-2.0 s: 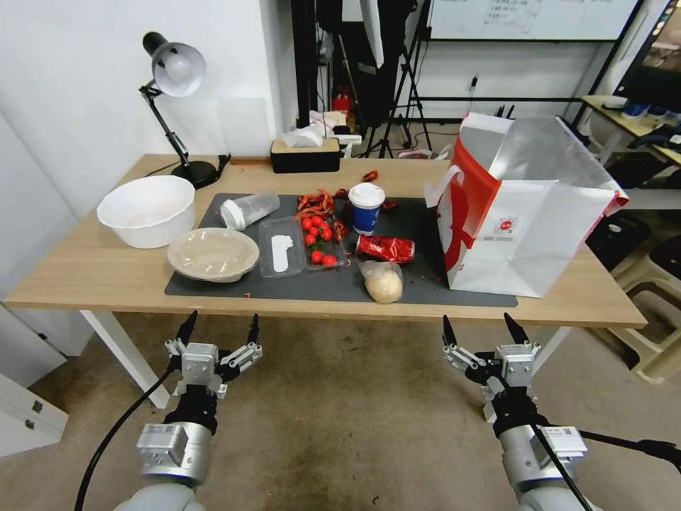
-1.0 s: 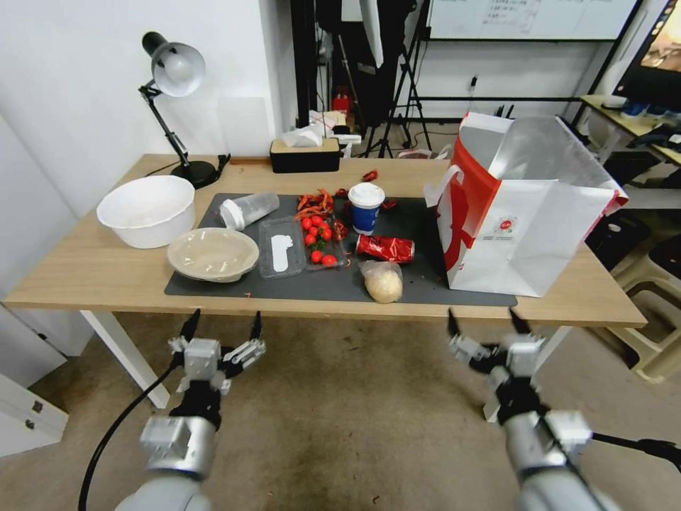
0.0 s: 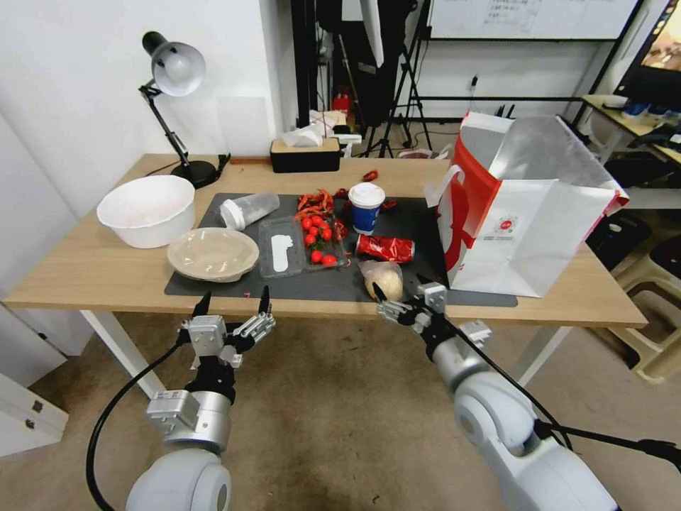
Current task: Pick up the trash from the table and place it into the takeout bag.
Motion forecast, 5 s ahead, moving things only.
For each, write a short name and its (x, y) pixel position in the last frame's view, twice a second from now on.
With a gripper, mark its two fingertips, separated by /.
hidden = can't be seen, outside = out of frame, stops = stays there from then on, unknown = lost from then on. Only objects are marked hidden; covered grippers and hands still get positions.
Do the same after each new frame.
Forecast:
bun in plastic wrap: (382, 281) (384, 266) (386, 251) (387, 236) (438, 211) (488, 185) hidden hidden hidden hidden hidden
robot's left gripper: (212, 293)/(267, 288) (204, 294)/(260, 288) (200, 294)/(256, 289) (199, 295)/(255, 289) (204, 296)/(260, 292) (204, 297)/(260, 293) (206, 297)/(261, 292) (204, 296)/(260, 292) (199, 299)/(254, 293) stops
robot's right gripper: (417, 276)/(374, 284) (402, 276)/(365, 284) (388, 280)/(375, 283) (384, 262)/(381, 263) (514, 117)/(510, 117) (559, 145)/(543, 142) (578, 148)/(527, 143) (531, 135)/(472, 136) (494, 261)/(436, 267) (478, 313)/(425, 317) (470, 291)/(416, 292)

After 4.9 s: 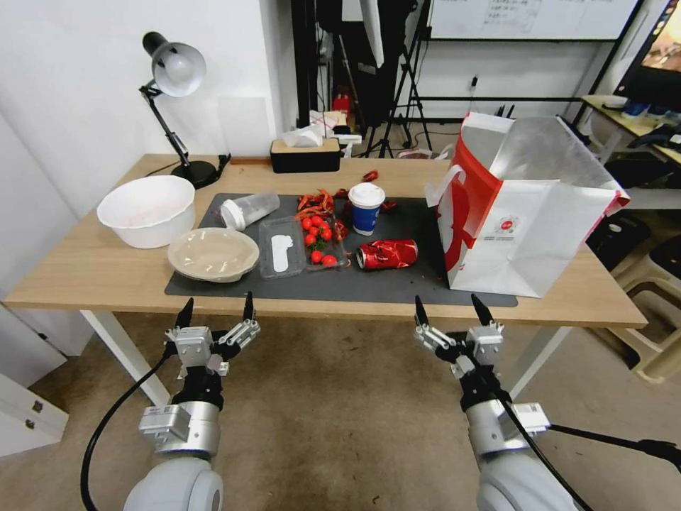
crushed red soda can: (387, 254) (387, 254) (387, 254) (387, 254) (387, 254) (387, 254) (387, 254) (387, 254) (386, 253) (383, 252) (374, 250)
robot's left gripper: (195, 300)/(250, 294) (198, 299)/(253, 294) (198, 301)/(253, 297) (199, 303)/(255, 298) (197, 305)/(252, 301) (199, 307)/(253, 303) stops
robot's right gripper: (471, 296)/(417, 299) (452, 264)/(402, 264) (422, 238)/(375, 237) (413, 239)/(367, 235) (400, 244)/(356, 235) (389, 248)/(347, 231) (401, 255)/(364, 230) (415, 256)/(383, 227) (414, 259)/(383, 231) (412, 259)/(382, 232) (404, 254)/(385, 237)

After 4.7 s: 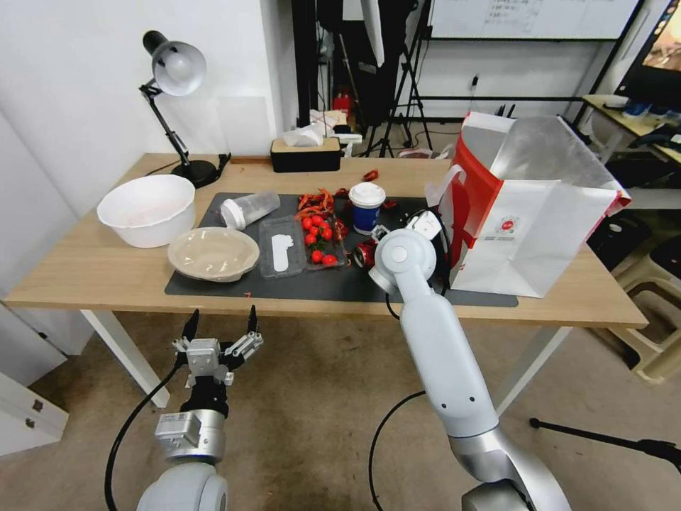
crushed red soda can: (381, 251) (369, 250) (357, 248) (345, 247) hidden hidden hidden hidden hidden hidden hidden
robot's right gripper: (408, 257)/(383, 234) (402, 254)/(386, 240) (399, 255)/(383, 241) (365, 250)/(346, 237) (444, 121)/(419, 109) (581, 116)/(553, 102) (586, 131)/(536, 104) (550, 88)/(507, 57) (485, 256)/(427, 266) (466, 323)/(414, 327) (447, 282)/(397, 284)

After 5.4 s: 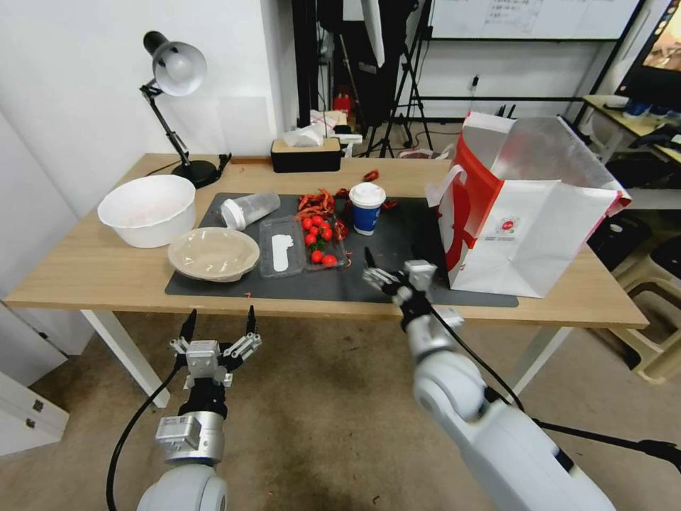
blue paper cup with white lid: (366, 208) (366, 208) (365, 207) (364, 207) (365, 195) (417, 121) (489, 96) hidden hidden hidden hidden
robot's left gripper: (198, 311)/(252, 308) (195, 311)/(250, 308) (196, 313)/(250, 309) (195, 314)/(249, 310) (195, 315)/(249, 311) (197, 316)/(251, 312) (203, 315)/(257, 312) (206, 313)/(260, 310) (218, 310)/(271, 309) stops
robot's right gripper: (408, 245)/(364, 249) (391, 217)/(352, 220) (386, 212)/(347, 215) (372, 210)/(351, 211) (363, 201)/(361, 201) (401, 132)/(401, 132) (493, 90)/(492, 90) (525, 127)/(525, 127) (546, 154)/(533, 151) (552, 151)/(513, 140) (562, 90)/(504, 75)

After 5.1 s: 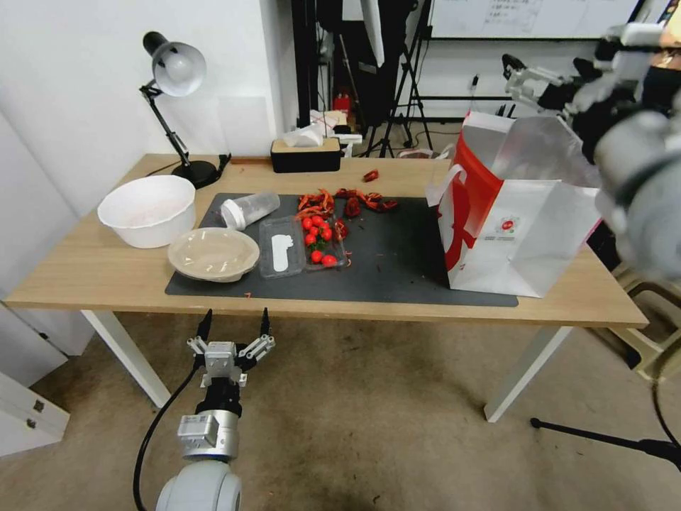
robot's left gripper: (215, 311)/(268, 310) (211, 312)/(264, 311) (210, 314)/(264, 312) (213, 315)/(266, 314) (213, 317)/(266, 316) (214, 317)/(266, 316) (214, 317)/(267, 317) (213, 316)/(266, 315) (217, 299)/(263, 288) (225, 295)/(257, 271) (214, 291)/(243, 266)
robot's right gripper: (568, 79)/(508, 66) (582, 79)/(503, 83) (561, 167)/(484, 176) (531, 214)/(465, 216) (486, 250)/(431, 257) (477, 281)/(422, 291) (493, 315)/(438, 318) (496, 314)/(441, 316) (497, 310)/(441, 312) (496, 304)/(440, 306) (493, 300)/(437, 303)

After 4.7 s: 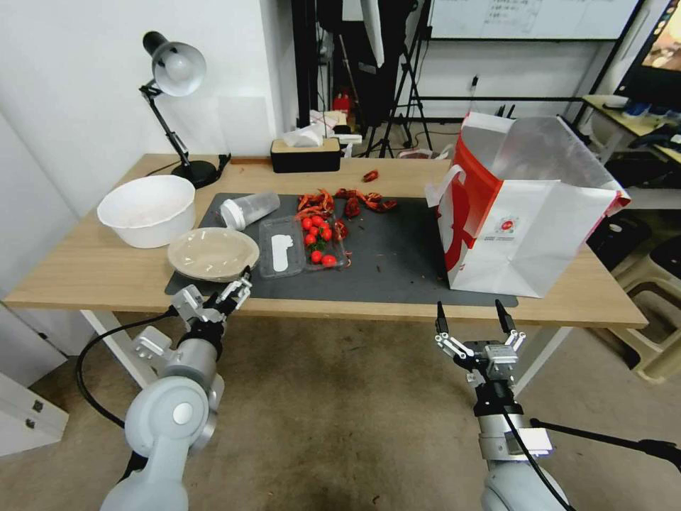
beige oval paper bowl: (213, 254) (208, 251) (203, 248) (209, 234) (223, 206) (240, 170) (295, 119) (370, 96) (515, 74) (548, 95) hidden
robot's left gripper: (220, 294)/(250, 268) (213, 288)/(240, 264) (215, 277)/(227, 266) (221, 271)/(221, 271) (231, 245)/(231, 245) (244, 223)/(244, 223) (264, 198)/(264, 198) (311, 165)/(311, 165) (437, 131)/(437, 131) (496, 140)/(498, 141) (478, 114)/(500, 129)

